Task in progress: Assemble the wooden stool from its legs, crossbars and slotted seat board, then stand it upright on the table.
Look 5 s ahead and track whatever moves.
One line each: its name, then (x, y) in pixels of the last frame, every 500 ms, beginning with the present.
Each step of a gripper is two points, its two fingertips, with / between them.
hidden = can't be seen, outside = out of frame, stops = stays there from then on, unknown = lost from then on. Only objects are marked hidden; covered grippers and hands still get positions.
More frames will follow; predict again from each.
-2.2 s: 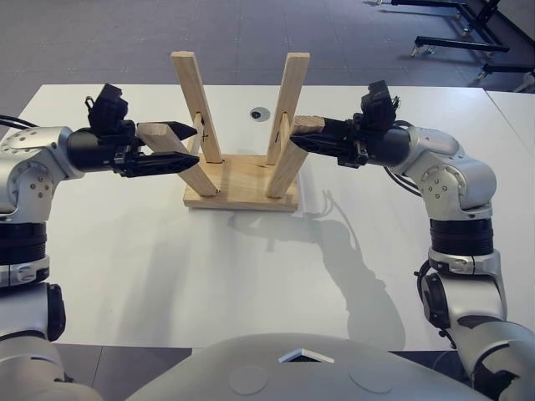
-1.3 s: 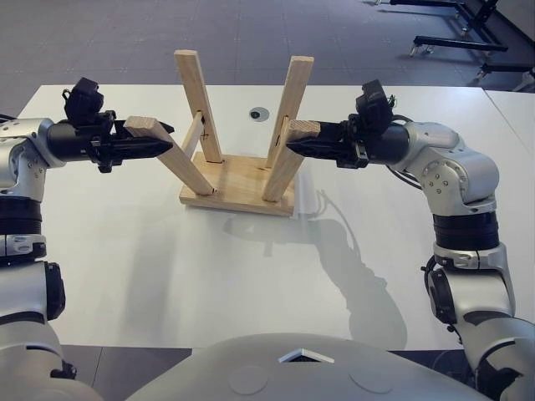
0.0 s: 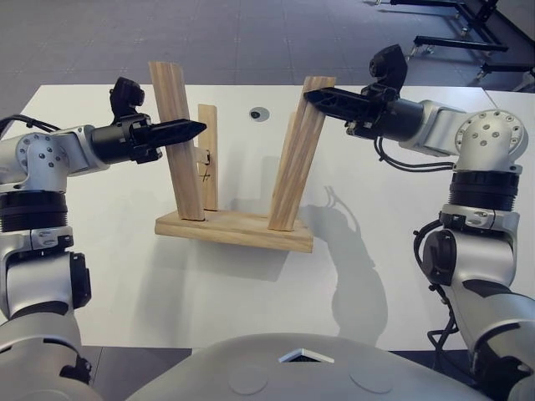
wooden stool: (238, 176) (237, 180) (245, 191) (247, 190) (246, 189) (245, 190) (245, 190) (246, 190) (249, 190) (249, 202) (249, 201)
left gripper: (206, 126)/(201, 129) (211, 119)/(208, 126) (221, 128)/(219, 136) (229, 124)/(222, 132) (227, 124)/(217, 143) (182, 105)/(173, 116) (132, 105)/(128, 91) (168, 235)/(173, 199) (192, 253)/(194, 218) (197, 263)/(193, 230) (201, 256)/(196, 222)
right gripper: (303, 94)/(307, 102) (297, 103)/(301, 109) (306, 116)/(308, 124) (282, 133)/(282, 140) (290, 131)/(291, 148) (360, 99)/(360, 117) (428, 96)/(425, 100) (347, 259)/(345, 225) (302, 272)/(311, 235) (285, 285)/(303, 243) (289, 270)/(301, 236)

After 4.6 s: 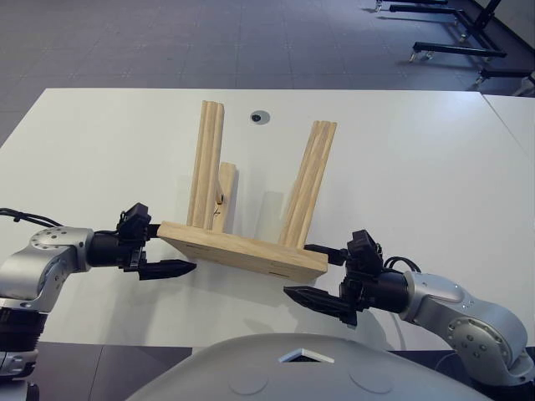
wooden stool: (249, 205) (249, 200) (247, 188) (245, 181) (244, 162) (253, 121) (258, 108) (260, 103) (262, 98) (260, 100) (257, 100)
left gripper: (197, 266)/(192, 233) (201, 254)/(196, 219) (203, 237)/(198, 213) (205, 229)/(199, 211) (202, 193)/(197, 181) (206, 131)/(202, 135) (207, 100)/(202, 112) (206, 77)/(202, 93) (205, 54)/(201, 75) (204, 50)/(199, 80) (200, 37)/(196, 77)
right gripper: (283, 289)/(302, 246) (291, 266)/(301, 234) (289, 247)/(299, 226) (289, 236)/(299, 220) (294, 190)/(301, 179) (310, 117)/(312, 122) (313, 94)/(314, 104) (311, 83)/(313, 96) (310, 73)/(312, 87) stops

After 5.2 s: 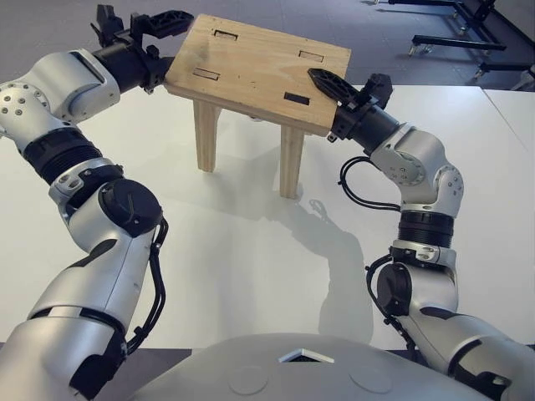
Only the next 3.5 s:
wooden stool: (255, 97) (237, 101) (235, 105) (240, 104) (242, 104) (243, 104) stops
left gripper: (194, 18)/(192, 64) (180, 0)/(179, 33) (181, 0)/(170, 35) (184, 0)/(173, 38) (187, 0)/(176, 40) (176, 25)/(154, 58) (156, 65)/(118, 85) (135, 106)/(81, 113)
right gripper: (308, 70)/(309, 85) (286, 75)/(289, 90) (279, 74)/(283, 89) (284, 71)/(287, 87) (285, 63)/(287, 94) (311, 71)/(326, 104) (355, 90)/(393, 112) (398, 109)/(459, 120)

